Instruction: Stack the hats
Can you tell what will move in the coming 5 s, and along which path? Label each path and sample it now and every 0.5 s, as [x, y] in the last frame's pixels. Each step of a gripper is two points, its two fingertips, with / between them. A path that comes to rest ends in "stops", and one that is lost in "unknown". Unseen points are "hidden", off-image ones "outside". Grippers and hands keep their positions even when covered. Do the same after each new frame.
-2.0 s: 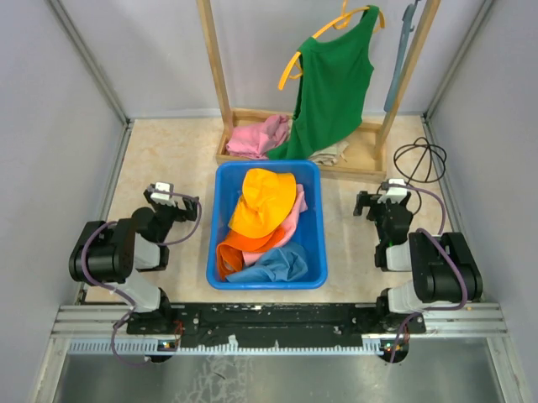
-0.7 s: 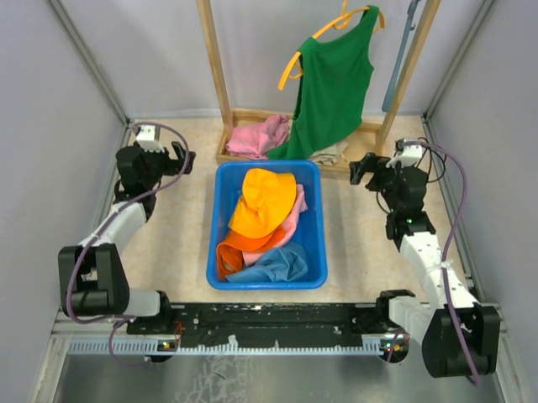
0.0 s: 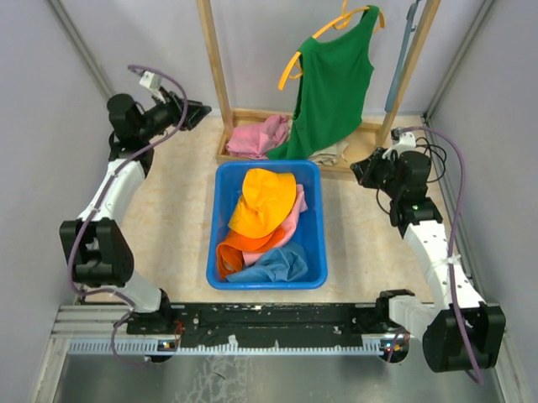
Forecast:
wooden clothes rack: [315, 113] [315, 113] [314, 113] [294, 113] [228, 113] [193, 115] [192, 115] [192, 114] [191, 111] stops
green tank top: [330, 91] [330, 91] [328, 90] [309, 90] [250, 91] [209, 91] [212, 91] [211, 89] [210, 85] stops
yellow hanger: [330, 35] [330, 35] [328, 35] [306, 34] [238, 34] [194, 35] [197, 37] [194, 34] [190, 31] stops
grey-blue hanger: [402, 54] [403, 54] [402, 54] [379, 54] [310, 49] [247, 36] [258, 38] [258, 40] [255, 38] stops
crumpled pink cloth: [258, 138] [258, 138] [257, 137] [243, 137] [190, 140] [164, 145] [163, 144] [160, 142] [157, 138] stops
beige cloth: [321, 146] [321, 146] [320, 146] [305, 145] [256, 144] [227, 141] [225, 141] [225, 140] [223, 138] stops
robot's left gripper: [204, 105]/[211, 108] [243, 88]/[243, 88] [245, 72]/[245, 72] [217, 76]/[217, 76] [155, 91]/[155, 91] [130, 90]/[130, 90] [157, 126]/[157, 126] [168, 177]/[168, 177] [171, 173]/[171, 173] [168, 167]/[168, 167] [171, 157]/[171, 157]
robot's right gripper: [353, 165]/[353, 165] [352, 169]/[353, 169] [356, 171]/[357, 171] [356, 171]/[357, 171] [355, 170]/[355, 170] [352, 175]/[352, 175] [349, 173]/[349, 173] [347, 173]/[347, 173] [347, 177]/[347, 177] [334, 156]/[334, 156] [292, 94]/[292, 95]

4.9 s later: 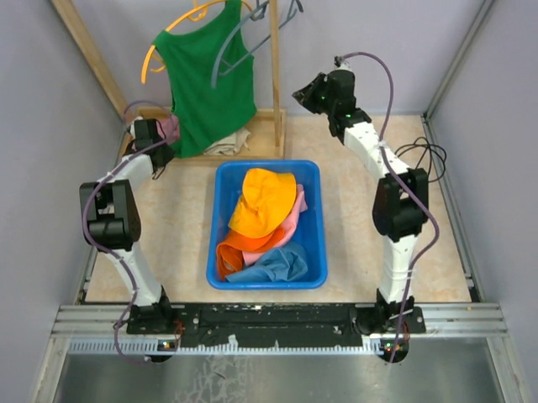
wooden clothes rack: [191, 109] [191, 109] [188, 109] [177, 110] [177, 110] [177, 110] [177, 110] [177, 110] [175, 107] stops
green tank top: [209, 82] [209, 82] [206, 82] [191, 83] stops
yellow hanger: [188, 29] [188, 29] [185, 29] [168, 30] [171, 31] [171, 30] [171, 30] stops
grey-blue hanger: [251, 36] [251, 35] [248, 35] [230, 38] [238, 40] [234, 40] [234, 41] [235, 41] [231, 35] [231, 30] [232, 29]
crumpled pink cloth: [156, 136] [156, 136] [154, 136] [145, 134] stops
beige cloth: [222, 137] [222, 137] [220, 137] [208, 139] [208, 139] [208, 139] [208, 139] [208, 139] [208, 135] stops
robot's left gripper: [170, 156]/[170, 156] [175, 164]/[175, 164] [173, 167]/[173, 167] [169, 167]/[169, 167] [147, 144]/[147, 144] [157, 135]/[157, 135] [171, 149]/[171, 149] [171, 142]/[171, 142] [169, 138]/[169, 138] [179, 101]/[182, 101] [234, 28]/[242, 33]
robot's right gripper: [295, 95]/[295, 96] [281, 96]/[281, 97] [273, 87]/[273, 87] [261, 97]/[261, 97] [312, 108]/[313, 108] [319, 124]/[319, 124] [278, 110]/[278, 110] [246, 118]/[246, 118] [243, 101]/[243, 101] [252, 116]/[253, 117] [279, 113]/[285, 115]

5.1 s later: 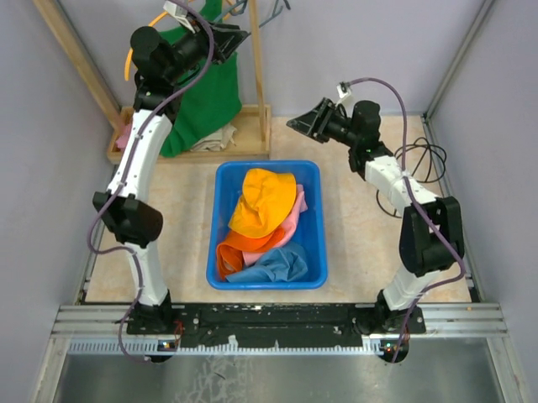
green tank top: [192, 81] [192, 81] [183, 79] [153, 83] [123, 88] [117, 90] [122, 91] [112, 88] stops
yellow hanger: [171, 26] [171, 26] [160, 19] [113, 24] [88, 26] [82, 27] [84, 27] [80, 29] stops
grey-blue hanger: [232, 29] [230, 25] [206, 14] [153, 20] [132, 34] [130, 37] [136, 36] [117, 32] [132, 32] stops
robot's left gripper: [238, 28]/[245, 32] [227, 21]/[233, 22] [167, 14]/[172, 13] [110, 34]/[110, 34] [35, 74]/[35, 74] [46, 74]/[47, 74] [97, 76]/[102, 72] [91, 131]/[98, 125] [192, 192]/[200, 188] [209, 197]/[219, 194] [214, 202]/[223, 200]
robot's right gripper: [287, 123]/[293, 127] [298, 122]/[306, 125] [299, 122]/[307, 126] [293, 122]/[300, 126] [279, 124]/[286, 128] [270, 129]/[278, 133] [274, 135]/[284, 139] [284, 159]/[298, 161] [310, 192]/[329, 193] [312, 205]/[329, 207] [308, 220]/[314, 221]

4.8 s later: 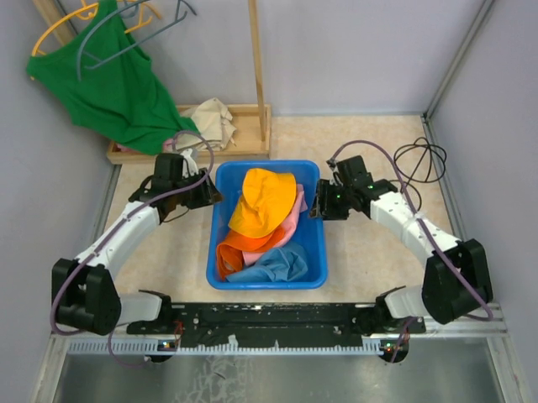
blue plastic bin: [267, 225] [252, 227] [236, 218] [275, 201] [308, 196] [342, 177] [346, 153] [336, 129] [333, 122] [333, 121] [334, 126]
yellow hat: [263, 201] [248, 204] [239, 195] [283, 178] [321, 175] [361, 165] [367, 146] [357, 123] stops
orange hat: [245, 249] [231, 252] [214, 239] [251, 214] [279, 198] [311, 170] [318, 143] [311, 117] [308, 110] stops
pink hat: [279, 226] [265, 227] [252, 220] [291, 205] [320, 201] [345, 187] [346, 165] [337, 141] [334, 134] stops
blue hat: [274, 265] [261, 267] [241, 257] [273, 239] [292, 229] [310, 200] [309, 169] [299, 140] [295, 130] stops
black wire hat stand: [412, 176] [412, 176] [412, 176] [412, 176] [412, 176] [432, 178] [442, 178] stops
robot's left gripper: [214, 201]/[224, 198] [192, 186]/[210, 183] [174, 147]/[195, 143] [180, 160]/[200, 156] [190, 162]/[209, 158] [193, 163]/[212, 160] [196, 164]/[214, 161] [196, 161]/[214, 159] [197, 158]/[215, 156] [197, 152]/[215, 149] [202, 147]/[219, 145]
robot's right gripper: [309, 216]/[321, 218] [297, 219]/[302, 219] [262, 217]/[266, 219] [318, 205]/[322, 207] [350, 210]/[353, 214] [362, 206]/[364, 211] [368, 183]/[367, 188] [342, 157]/[343, 162] [331, 151]/[331, 155] [330, 137]/[330, 150] [340, 119]/[341, 132]

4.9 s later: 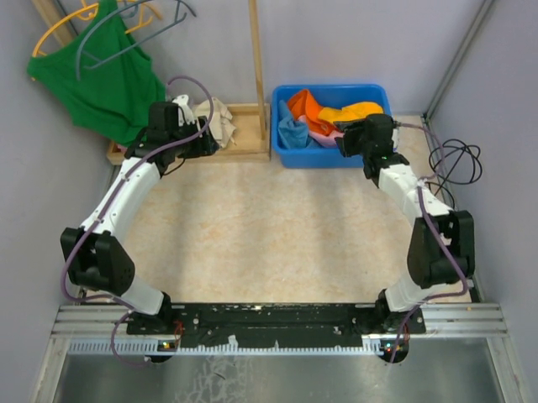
black wire hat stand: [446, 178] [446, 178] [446, 178] [446, 178] [446, 178] [446, 178] [446, 178] [443, 180] [408, 191] [355, 204] [310, 205]
robot's left gripper: [200, 149]/[218, 146] [209, 147]/[226, 145] [244, 135]/[257, 136] [252, 141]/[264, 143] [248, 144]/[260, 146] [240, 143]/[251, 142] [241, 143]/[252, 142] [240, 143]/[251, 142] [238, 142]/[249, 141] [229, 148]/[241, 147] [223, 142]/[236, 141]
robot's right gripper: [336, 124]/[337, 137] [350, 130]/[359, 142] [435, 129]/[464, 150] [453, 141]/[478, 162] [450, 135]/[470, 154] [446, 138]/[461, 156] [448, 148]/[456, 158] [450, 157]/[451, 157] [420, 172]/[421, 173] [348, 187]/[349, 187] [296, 191]/[297, 191]

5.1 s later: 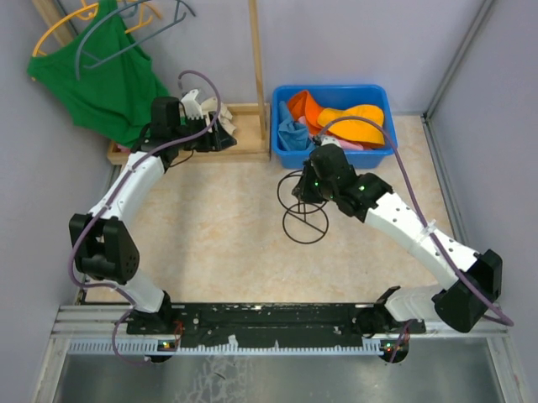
robot's right gripper: [295, 191]/[296, 191] [290, 191]/[291, 191] [290, 187]/[303, 189] [326, 148]/[357, 158] [340, 75]/[364, 88] [349, 113]/[372, 125] [346, 106]/[370, 118] [345, 113]/[368, 122] [354, 121]/[354, 121] [346, 107]/[363, 112] [337, 108]/[356, 113]

